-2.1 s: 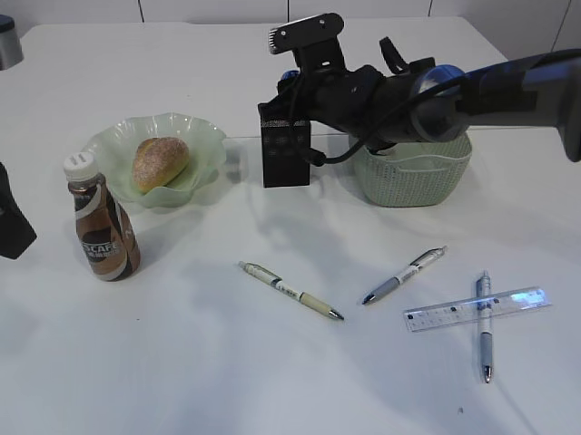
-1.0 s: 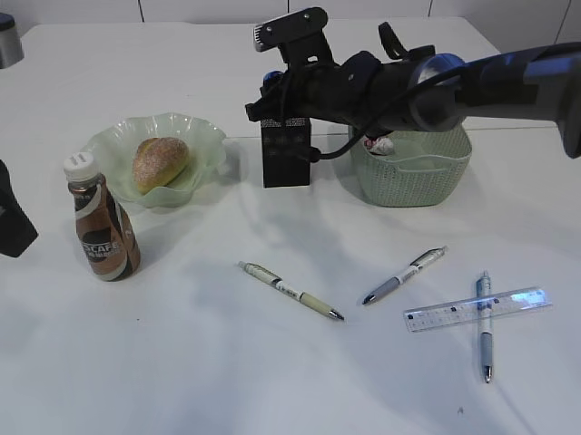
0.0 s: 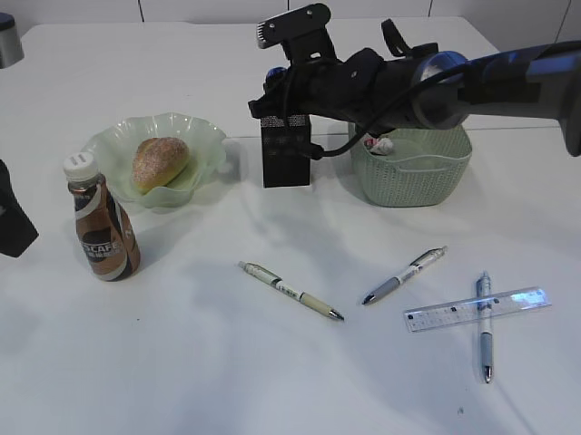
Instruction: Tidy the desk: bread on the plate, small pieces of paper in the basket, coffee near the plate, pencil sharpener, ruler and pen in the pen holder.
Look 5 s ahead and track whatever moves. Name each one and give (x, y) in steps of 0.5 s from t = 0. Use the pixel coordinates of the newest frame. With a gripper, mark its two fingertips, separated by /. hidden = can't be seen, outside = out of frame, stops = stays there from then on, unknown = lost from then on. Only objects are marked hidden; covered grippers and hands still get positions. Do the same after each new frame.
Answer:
robot's left gripper: outside/(20, 239) outside/(20, 239) outside/(20, 238) outside/(20, 238) outside/(18, 240) outside/(7, 253) outside/(3, 257) outside/(5, 263) outside/(7, 264) outside/(19, 268) outside/(21, 269)
robot's right gripper: (283, 92)/(305, 83) (281, 94)/(305, 84) (281, 94)/(305, 84) (265, 114)/(288, 102) (244, 132)/(263, 118) (294, 220)/(315, 208) (354, 217)/(377, 206) (381, 210)/(407, 198) (439, 235)/(469, 220) (514, 264)/(546, 244) (530, 274)/(565, 255)

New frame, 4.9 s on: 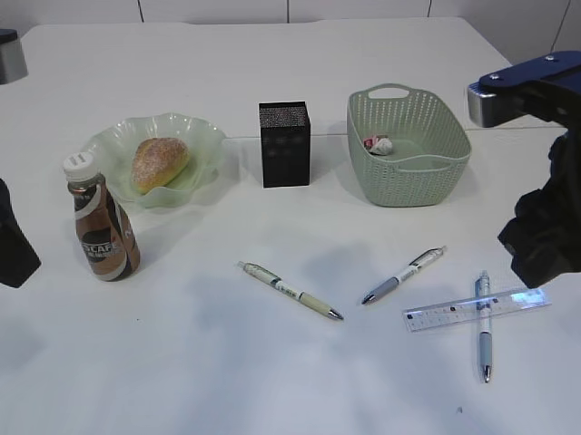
robot's left gripper: outside/(21, 269) (1, 259)/(23, 270) (4, 260)/(27, 270) (9, 261)/(31, 271) (20, 248)/(43, 258) (25, 245)/(47, 254) (27, 245)/(50, 254) (27, 245)/(50, 254) (29, 243)/(51, 252) (30, 243)/(53, 251) (36, 244)/(58, 252)
robot's right gripper: (526, 276)/(561, 258) (535, 270)/(570, 252) outside outside outside outside outside outside outside outside outside

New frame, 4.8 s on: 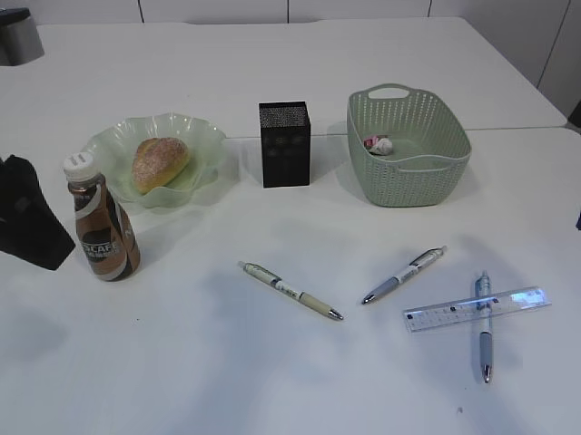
robot's right gripper: outside (554, 232)/outside (543, 248)/(565, 274) (502, 253)/(525, 284) (526, 246)/(552, 279) (533, 249)/(560, 282) (511, 273)/(534, 306) (521, 275)/(543, 308) (524, 279)/(545, 312) (520, 287)/(542, 319) (518, 286)/(541, 317)

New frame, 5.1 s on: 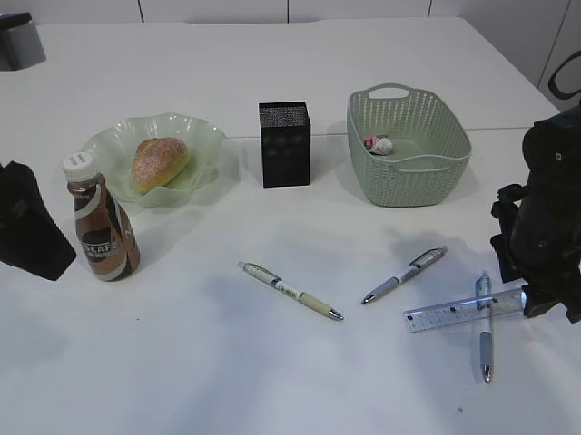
clear plastic ruler: (477, 309) (476, 310) (476, 310) (475, 307) (482, 316) (484, 257) (482, 193) (481, 129) (476, 108) (461, 100) (413, 75)
robot's right gripper: (517, 287)/(539, 318) (512, 288)/(533, 319) (512, 291)/(532, 323) (513, 299)/(528, 322) (523, 308)/(537, 329) (535, 262)/(549, 280) (523, 162)/(535, 180) (511, 101)/(534, 114) (488, 65)/(513, 70) (454, 59)/(478, 58) (387, 19)/(410, 14)

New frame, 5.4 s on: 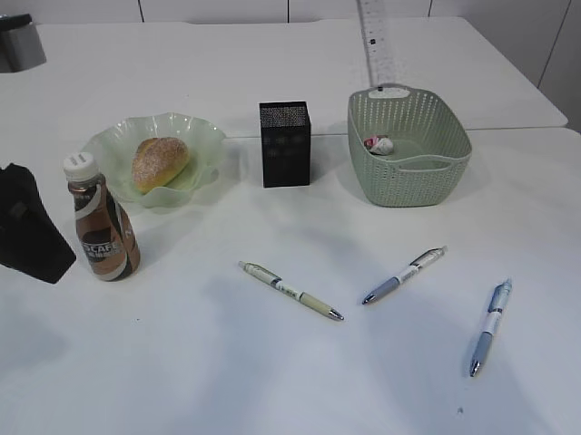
clear plastic ruler: (377, 40) (338, 8) (322, 27) (304, 51) (292, 66) (288, 75) (287, 82) (285, 91) (278, 112) hidden hidden
robot's left gripper: (37, 257)/(59, 265) (37, 258)/(58, 265) (37, 258)/(58, 266) (38, 254)/(60, 261) (38, 254)/(60, 261) (38, 246)/(60, 254) (40, 242)/(62, 249) (42, 239)/(64, 247) (42, 239)/(64, 247) (43, 238)/(65, 245) (48, 231)/(70, 238)
robot's right gripper: outside outside outside outside (292, 5)/(312, 3) (286, 24)/(305, 22) (285, 44)/(303, 42) (284, 49)/(305, 47) (282, 51)/(308, 48) (288, 29)/(317, 24) (314, 1)/outside

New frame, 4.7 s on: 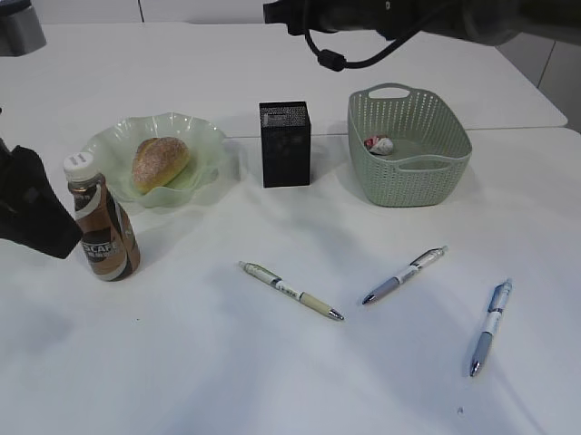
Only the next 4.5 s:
robot's left gripper: (45, 235)/(67, 242) (49, 230)/(70, 238) (54, 223)/(76, 230) (56, 219)/(78, 226) (57, 217)/(78, 224) (58, 215)/(80, 222) (60, 211)/(82, 217) (21, 205)/(44, 214) outside outside
robot's right gripper: (295, 16)/(325, 11) (324, 4)/outside outside (373, 37)/(407, 25) (381, 80)/(414, 67) (356, 92)/(385, 79) (334, 105)/(360, 92) (283, 176)/(306, 160) (276, 200)/(298, 182) (271, 237)/(292, 217)

